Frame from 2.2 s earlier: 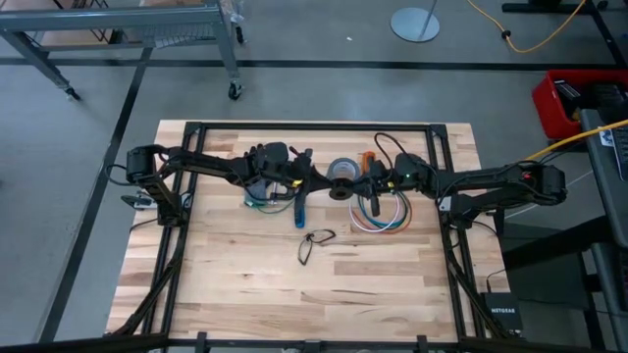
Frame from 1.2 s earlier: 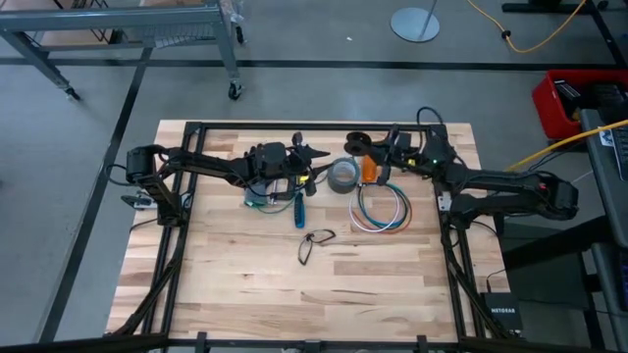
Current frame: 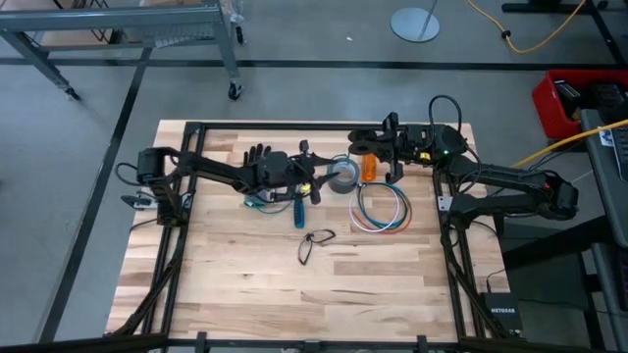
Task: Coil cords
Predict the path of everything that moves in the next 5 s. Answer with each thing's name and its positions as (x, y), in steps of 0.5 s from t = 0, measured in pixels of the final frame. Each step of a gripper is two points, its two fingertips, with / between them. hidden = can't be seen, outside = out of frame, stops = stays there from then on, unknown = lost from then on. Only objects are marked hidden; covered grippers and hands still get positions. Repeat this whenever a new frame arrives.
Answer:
black wire spool: (362, 141) (359, 144) (360, 145) (358, 153) (353, 160) (351, 165) (352, 166) (348, 166) (338, 156) (325, 148) (320, 148)
robot's left gripper: (337, 161)/(340, 171) (350, 158)/(353, 168) (351, 161)/(353, 169) (349, 163)/(349, 163) (327, 162)/(327, 162) (317, 164)/(317, 164) (312, 167)/(312, 167) (326, 160)/(326, 160) (333, 162)/(333, 162) (339, 173)/(339, 173) (338, 173)/(338, 173)
robot's right gripper: (360, 139)/(360, 139) (357, 143)/(357, 143) (358, 142)/(358, 142) (357, 147)/(357, 147) (352, 163)/(352, 163) (356, 162)/(356, 162) (362, 164)/(362, 164) (355, 167)/(355, 167) (343, 157)/(343, 156) (331, 147)/(331, 147) (324, 155)/(324, 155)

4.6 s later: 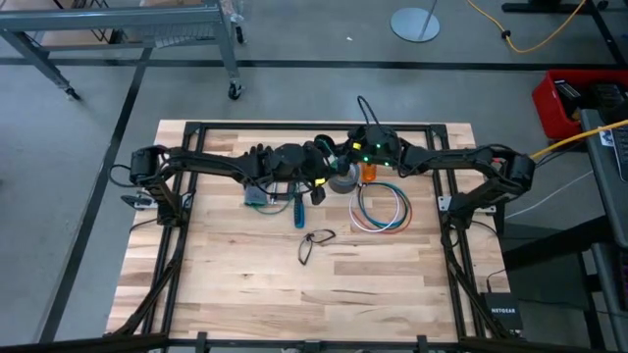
black wire spool: (323, 146) (319, 149) (322, 142) (339, 153) (346, 154) (353, 150) (355, 148) (356, 148) (356, 148) (359, 157) (360, 163)
robot's left gripper: (339, 173)/(339, 173) (338, 173)/(338, 173) (329, 177)/(329, 177) (324, 172)/(324, 172) (325, 167)/(327, 170) (331, 165)/(333, 173) (344, 173)/(346, 181) (347, 166)/(350, 174) (343, 168)/(343, 168) (324, 162)/(324, 162) (321, 151)/(321, 151)
robot's right gripper: (327, 148)/(327, 148) (323, 152)/(323, 152) (326, 143)/(326, 143) (343, 156)/(343, 156) (349, 157)/(349, 157) (357, 151)/(357, 151) (357, 146)/(357, 146) (358, 143)/(358, 143) (357, 149)/(357, 149) (362, 161)/(362, 161) (368, 163)/(368, 163)

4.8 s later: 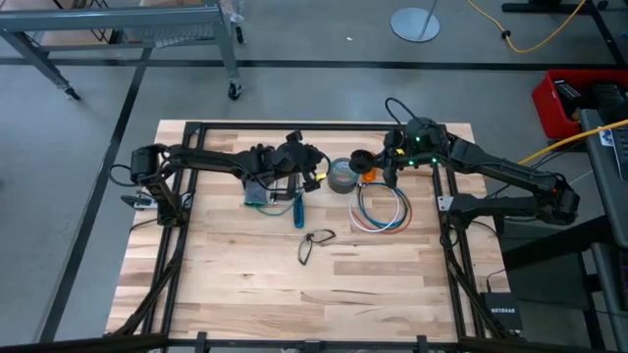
black wire spool: (361, 162) (357, 165) (353, 167) (344, 161) (342, 161) (345, 160) (346, 161) (346, 155) (338, 149) (334, 142) (331, 134)
robot's left gripper: (322, 155)/(322, 156) (321, 148)/(321, 148) (323, 144)/(323, 144) (329, 132)/(329, 132) (331, 138)/(331, 138) (327, 129)/(327, 129) (330, 133)/(330, 133) (336, 131)/(336, 131) (339, 137)/(339, 137) (339, 145)/(339, 145) (335, 152)/(335, 152)
robot's right gripper: (367, 163)/(367, 163) (368, 168)/(368, 168) (361, 168)/(361, 168) (350, 164)/(350, 164) (350, 158)/(350, 158) (351, 164)/(351, 164) (355, 160)/(355, 160) (357, 156)/(357, 156) (338, 153)/(338, 153) (341, 142)/(341, 142) (337, 134)/(337, 134)

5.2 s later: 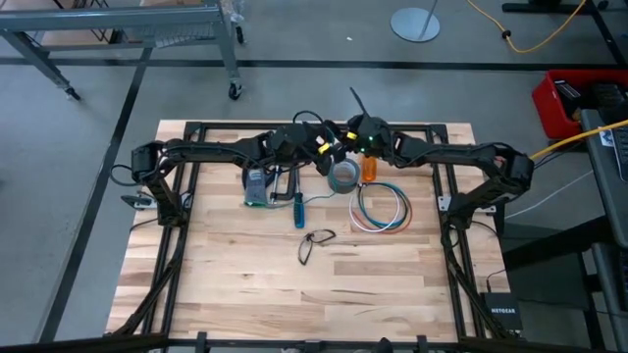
black wire spool: (330, 130) (333, 122) (338, 126) (349, 146) (356, 154) (355, 155) (348, 154) (342, 153) (338, 150) (335, 143) (333, 129)
robot's left gripper: (335, 154)/(335, 154) (333, 155)/(333, 155) (329, 152)/(329, 152) (328, 148)/(328, 148) (331, 145)/(331, 145) (335, 144)/(335, 144) (338, 144)/(338, 144) (339, 147)/(340, 148) (343, 159)/(345, 163) (340, 164)/(342, 167) (342, 171)/(342, 171)
robot's right gripper: (337, 131)/(337, 131) (337, 121)/(337, 121) (343, 126)/(343, 126) (355, 151)/(355, 151) (365, 159)/(365, 159) (366, 158)/(366, 158) (354, 155)/(354, 155) (351, 155)/(351, 155) (344, 151)/(344, 151) (338, 145)/(338, 145) (335, 130)/(335, 130)

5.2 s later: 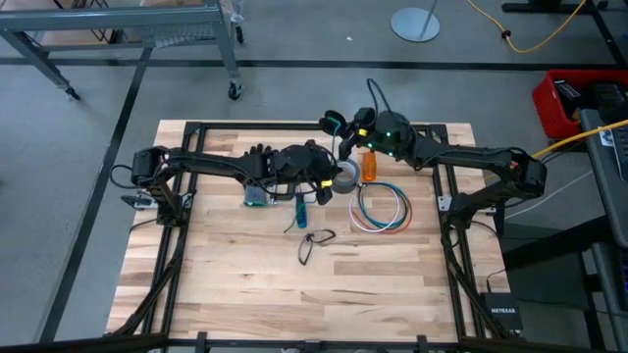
black wire spool: (332, 123) (336, 112) (345, 108) (356, 112) (363, 118) (365, 110) (363, 114) (358, 119) stops
thin green wire: (319, 173) (325, 164) (334, 154) (349, 149) (365, 148) (370, 145) (378, 147) (372, 150) stops
robot's left gripper: (342, 171)/(342, 171) (337, 171)/(337, 171) (333, 171)/(333, 171) (325, 174)/(325, 174) (325, 172)/(325, 172) (316, 166)/(318, 173) (339, 155)/(343, 163) (358, 153)/(362, 162) (364, 160)/(365, 167) (359, 169)/(361, 178) (362, 160)/(364, 169)
robot's right gripper: (332, 124)/(332, 124) (329, 114)/(330, 114) (336, 110)/(336, 110) (350, 111)/(350, 111) (354, 123)/(354, 122) (358, 111)/(358, 111) (357, 117)/(357, 117) (352, 122)/(352, 122) stops

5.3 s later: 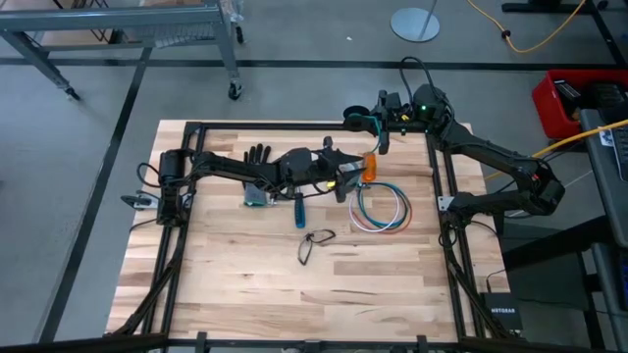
black wire spool: (356, 119) (356, 119) (360, 122) (363, 130) (365, 138) (366, 145) (368, 153) (355, 151) (345, 149) (343, 144) (342, 140)
thin green wire: (369, 151) (369, 151) (364, 154) (360, 154) (357, 157) (354, 159) (351, 162) (349, 163) stops
robot's left gripper: (363, 158)/(365, 167) (364, 162)/(364, 163) (359, 165)/(359, 165) (350, 162)/(350, 162) (345, 152)/(345, 152) (330, 150)/(330, 150) (336, 153)/(336, 153) (343, 151)/(343, 151) (348, 157)/(348, 157) (349, 159)/(349, 159) (345, 162)/(345, 162)
robot's right gripper: (350, 120)/(350, 120) (350, 119)/(350, 119) (354, 123)/(354, 122) (360, 132)/(360, 132) (364, 145)/(364, 144) (378, 152)/(378, 152) (374, 155)/(374, 155) (363, 157)/(363, 156) (349, 152)/(349, 152) (342, 144)/(342, 144) (344, 140)/(344, 140)

